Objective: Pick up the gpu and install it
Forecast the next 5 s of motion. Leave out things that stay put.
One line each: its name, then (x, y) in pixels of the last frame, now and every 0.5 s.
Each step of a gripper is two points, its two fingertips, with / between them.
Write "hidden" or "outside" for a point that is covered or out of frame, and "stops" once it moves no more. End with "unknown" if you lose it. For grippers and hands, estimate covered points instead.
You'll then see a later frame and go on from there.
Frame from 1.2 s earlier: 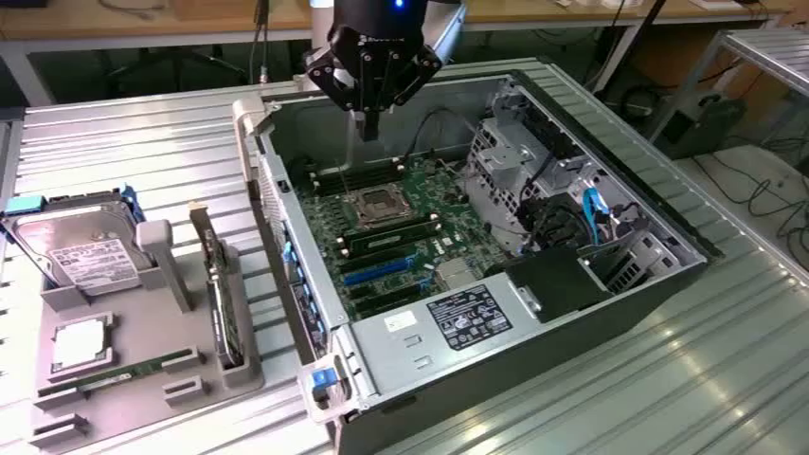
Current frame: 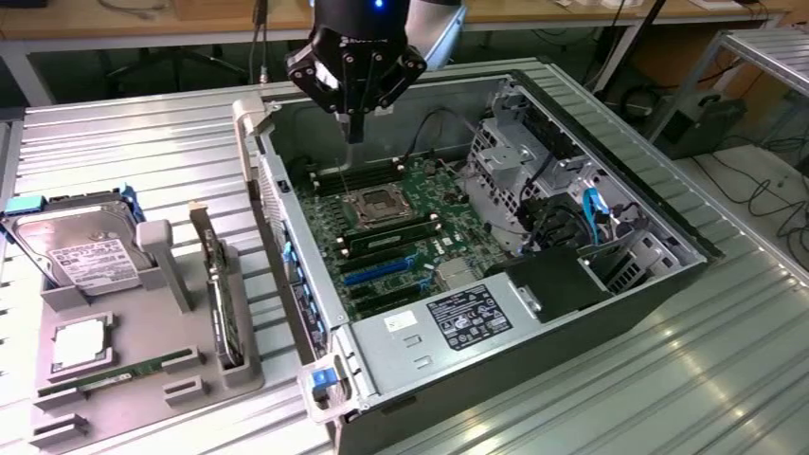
gripper: (427, 135)/(426, 135) (420, 136)/(419, 136) (415, 136)/(414, 136) (410, 136)/(409, 137) (404, 137)/(403, 137) (398, 137)/(397, 138) (392, 138)/(392, 138) (387, 138)/(386, 138) (380, 139)/(380, 139) (375, 140)/(374, 140) (370, 140)/(369, 140)

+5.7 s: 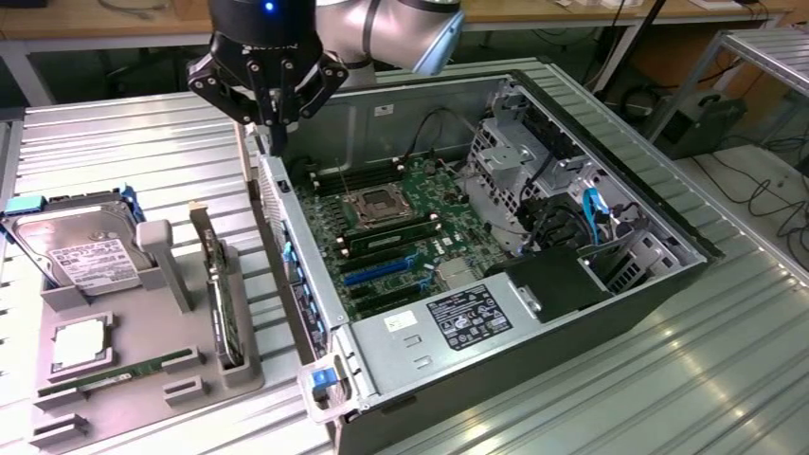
gripper: (360, 141)/(360, 141) (355, 141)/(355, 141) (349, 142)/(349, 142) (342, 142)/(341, 142) (336, 143)/(335, 143) (326, 144)/(326, 144) (318, 145)/(317, 145) (311, 145)/(310, 145) stops

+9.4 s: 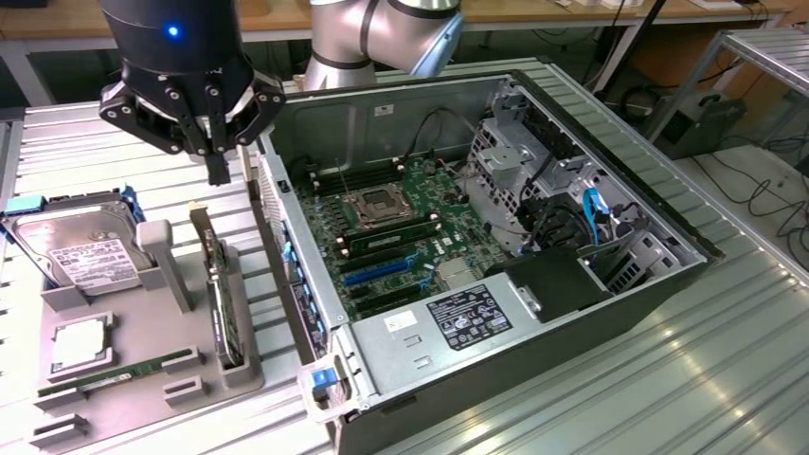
gripper: (308, 161)/(308, 161) (308, 162)/(308, 162) (309, 163)/(308, 163) (309, 165)/(308, 165) (309, 167)/(309, 167) (310, 169)/(309, 169) (310, 172)/(310, 172) (311, 174)/(310, 174) (311, 176)/(311, 176) stops

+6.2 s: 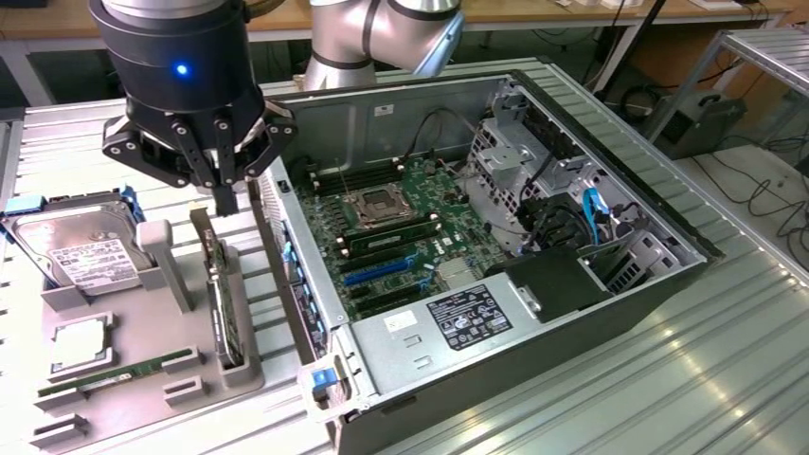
gripper: (313, 186)/(313, 186) (314, 188)/(313, 188) (314, 190)/(314, 190) (315, 192)/(314, 192) (315, 194)/(314, 194) (316, 197)/(315, 197) (316, 200)/(316, 200) (317, 203)/(316, 203) (318, 208)/(317, 208) (319, 212)/(318, 212) (320, 215)/(319, 215)

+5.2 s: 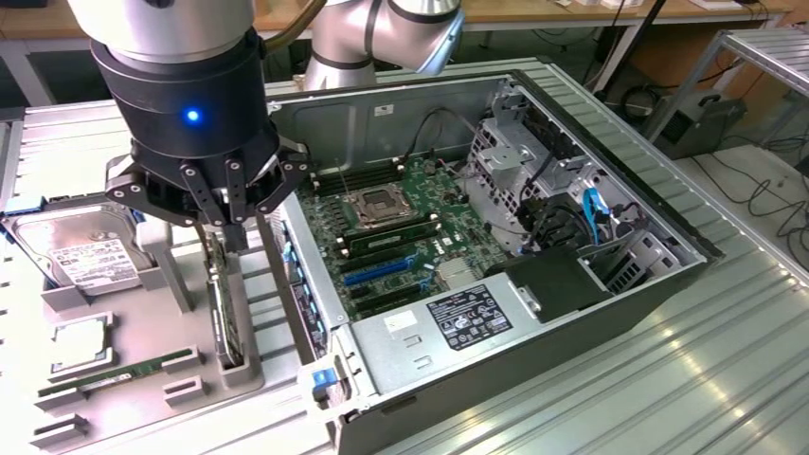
gripper: (320, 215)/(319, 215) (320, 215)/(319, 215) (320, 215)/(319, 215) (329, 215)/(310, 216) (336, 213)/(303, 216) (337, 214)/(300, 217) (335, 217)/(298, 220) (335, 219)/(298, 222) (334, 221)/(298, 224) stops

